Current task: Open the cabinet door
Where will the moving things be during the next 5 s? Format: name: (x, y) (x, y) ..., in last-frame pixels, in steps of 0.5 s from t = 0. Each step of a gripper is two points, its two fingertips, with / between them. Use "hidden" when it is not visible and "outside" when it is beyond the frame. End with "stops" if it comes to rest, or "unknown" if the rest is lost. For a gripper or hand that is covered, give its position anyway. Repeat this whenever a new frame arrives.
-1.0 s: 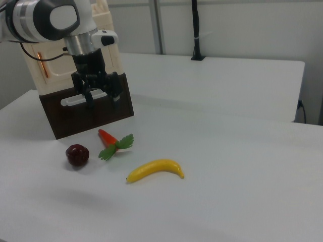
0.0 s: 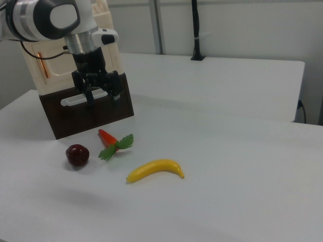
gripper: (116, 107)/(93, 104) (104, 94)/(81, 93) (73, 72)/(49, 74) (56, 64)/(33, 66) (60, 63)/(38, 65) (52, 64)/(38, 66) (50, 63)/(38, 65) (49, 61)/(37, 63) (45, 59)/(37, 60) stops

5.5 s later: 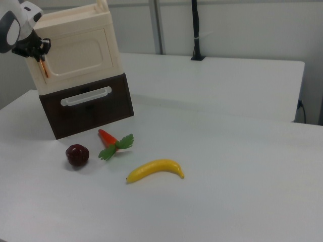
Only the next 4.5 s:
cream cabinet door with copper handle: (74, 56) (76, 58) (79, 60) (85, 61) (96, 63) (104, 62) (112, 61) (121, 58) stops
gripper: (43, 59)/(40, 60) (43, 61)/(40, 61) (46, 64)/(42, 65) (72, 71)/(56, 71) (81, 56)/(53, 57) (79, 54)/(52, 54) (105, 59)/(81, 60) (113, 61)/(89, 62) (112, 92)/(88, 91) (107, 106)/(84, 102)

